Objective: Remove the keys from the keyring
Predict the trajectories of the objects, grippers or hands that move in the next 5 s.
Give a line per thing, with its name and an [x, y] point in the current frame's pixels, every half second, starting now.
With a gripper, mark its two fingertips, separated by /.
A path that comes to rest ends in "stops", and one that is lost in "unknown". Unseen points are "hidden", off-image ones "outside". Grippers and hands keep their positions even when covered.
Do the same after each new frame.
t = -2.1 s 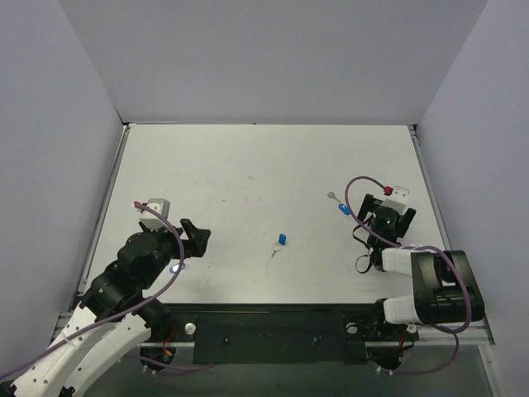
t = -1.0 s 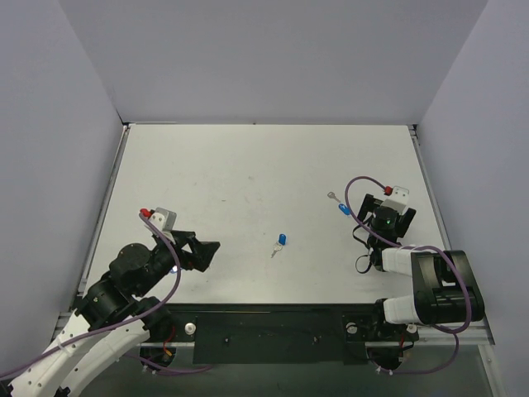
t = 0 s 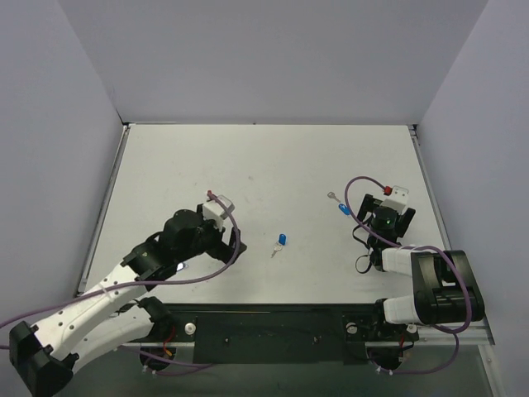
keyring with blue tag and silver key: [279, 244] [279, 244] [279, 244] [279, 244] [279, 244] [279, 245] [279, 246] [279, 246] [277, 248] [271, 226] [257, 219]
robot's left gripper: [224, 230]/[245, 246] [258, 225]/[272, 244] [276, 226]/[286, 243] [280, 234]/[286, 245] [285, 241]/[286, 246] [284, 240]/[287, 248] [288, 241]/[290, 245] [288, 240]/[289, 243] [283, 242]/[283, 242] [275, 215]/[275, 215] [250, 213]/[250, 213]
robot's right gripper: [370, 207]/[399, 216] [370, 207]/[399, 216] [370, 207]/[399, 216] [370, 207]/[399, 216] [371, 207]/[399, 216] [371, 207]/[399, 216] [371, 207]/[399, 216] [371, 207]/[399, 216] [371, 207]/[400, 217] [364, 173]/[398, 181] [350, 189]/[368, 200]

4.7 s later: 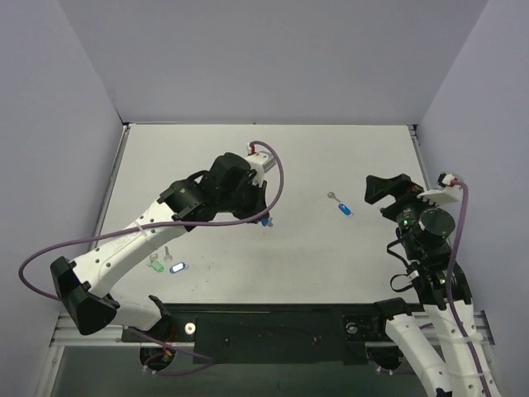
keyring with blue tag and silver key: [266, 221] [250, 218] [234, 218] [234, 218] [239, 215] [239, 209] [239, 205] [238, 203] [234, 201] stops
robot's left gripper: [267, 215]/[267, 215] [242, 210]/[242, 210] [230, 210]/[230, 210] [230, 210]/[230, 210] [235, 204]/[235, 204] [236, 200]/[236, 200] [234, 196]/[234, 196] [233, 195]/[233, 195] [228, 192]/[228, 192] stops
robot's right gripper: [368, 176]/[395, 190] [327, 195]/[348, 201] [248, 245]/[273, 223] [245, 242]/[265, 218] [241, 231]/[254, 206] [238, 217]/[245, 199] [244, 207]/[246, 194] [237, 205]/[237, 189] [238, 205]/[236, 195] stops

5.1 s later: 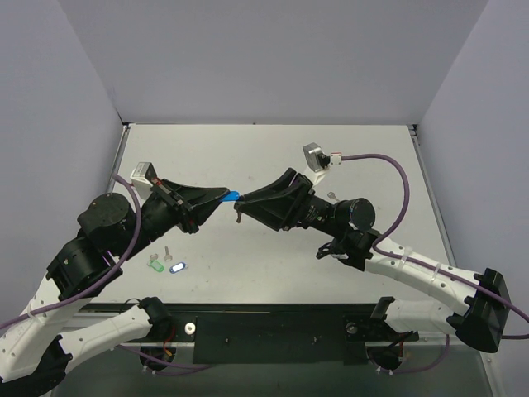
keyring with blue tag and silver key: [232, 202] [232, 201] [232, 201] [232, 201] [232, 201] [231, 201] [232, 202] [246, 228] [258, 292] [256, 294] [261, 271]
robot's left gripper: [228, 190]/[228, 190] [227, 190]/[227, 190] [227, 189]/[227, 189] [225, 188]/[225, 188] [226, 189]/[226, 189] [226, 189]/[226, 189] [226, 190]/[226, 190] [210, 211]/[206, 192] [194, 239]/[200, 246] [228, 259]/[232, 271] [249, 247]/[253, 257]
robot's right gripper: [239, 204]/[237, 198] [237, 204]/[236, 200] [236, 203]/[235, 200] [235, 203]/[235, 201] [235, 203]/[234, 201] [235, 203]/[234, 200] [235, 202]/[235, 201] [239, 217]/[239, 216] [257, 289]/[256, 287] [248, 293]/[248, 291] [257, 262]/[257, 261]

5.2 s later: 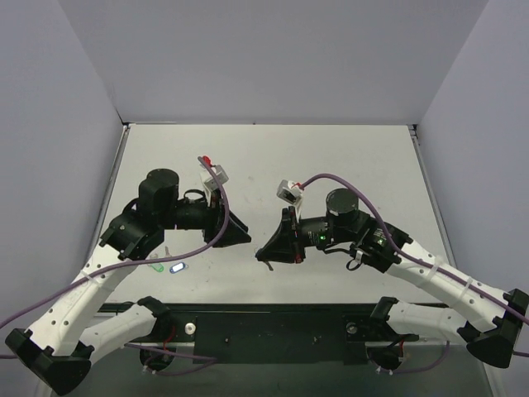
keyring with blue tag and silver key: [263, 261] [266, 261] [267, 263] [268, 263] [269, 259] [268, 260] [272, 268] [276, 276] [272, 269] [267, 258] [262, 251]
robot's left gripper: [247, 230]/[251, 238] [253, 236]/[252, 246] [263, 246]/[262, 254] [267, 245]/[267, 249] [269, 245]/[269, 246] [267, 247]/[267, 247] [267, 256]/[267, 256] [273, 263]/[273, 263] [269, 255]/[270, 275] [252, 232]/[255, 254] [254, 230]/[256, 243]
robot's right gripper: [257, 257]/[258, 256] [261, 260]/[261, 259] [263, 259]/[263, 258] [265, 258]/[265, 257] [265, 256]/[265, 254] [264, 255]/[264, 254] [265, 264]/[266, 263] [272, 273]/[272, 271] [267, 266]/[267, 265] [260, 252]/[260, 250] [258, 250]/[259, 248]

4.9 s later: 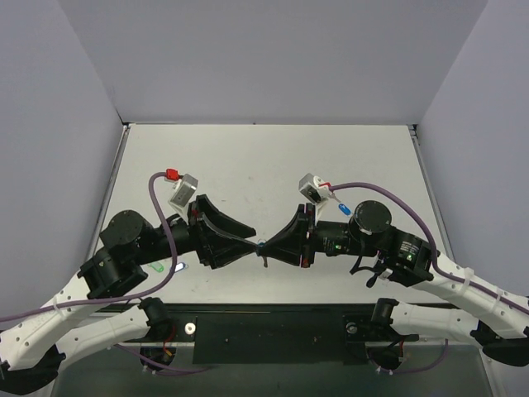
keyring with blue tag and silver key: [263, 251] [260, 253] [258, 256] [256, 259] [253, 264] [253, 276] [251, 278] [245, 263] [246, 251] [260, 240] [270, 227]
robot's left gripper: [254, 231]/[257, 245] [257, 232]/[259, 243] [261, 237]/[261, 241] [260, 243]/[260, 243] [254, 248]/[254, 248] [253, 265]/[253, 265] [248, 261]/[251, 271] [225, 241]/[229, 259] [219, 234]/[221, 246] [227, 226]/[230, 234] [228, 225]/[232, 231]
robot's right gripper: [259, 250]/[259, 249] [257, 252]/[258, 250] [256, 251]/[256, 250] [254, 254]/[254, 252] [249, 258]/[249, 256] [249, 275]/[250, 273] [249, 280]/[249, 278] [243, 264]/[243, 262] [244, 255]/[245, 253] [256, 239]/[257, 238] [270, 226]/[271, 226]

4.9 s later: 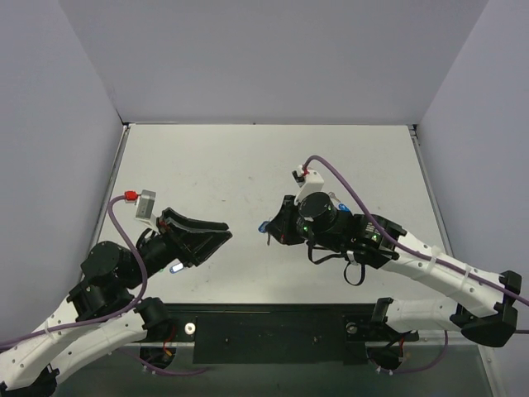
keyring with blue tag and silver key: [266, 230] [290, 213] [284, 220] [272, 231] [270, 239] [266, 253] [265, 256] [264, 260] [264, 267] [260, 276] [260, 277]
robot's left gripper: [228, 225]/[231, 231] [222, 223]/[227, 229] [228, 222]/[234, 228] [246, 233]/[249, 239] [262, 231]/[264, 237] [265, 234]/[267, 240] [268, 239]/[269, 241] [269, 244]/[269, 244] [269, 254]/[269, 254] [268, 266]/[268, 266] [267, 259]/[268, 265]
robot's right gripper: [267, 228]/[269, 228] [288, 212]/[290, 212] [278, 219]/[280, 218] [272, 227]/[273, 226] [268, 244]/[268, 243] [265, 252]/[265, 251] [264, 253]/[265, 252] [264, 257]/[264, 256] [264, 266]/[265, 265] [263, 278]/[263, 277] [262, 277]/[263, 276]

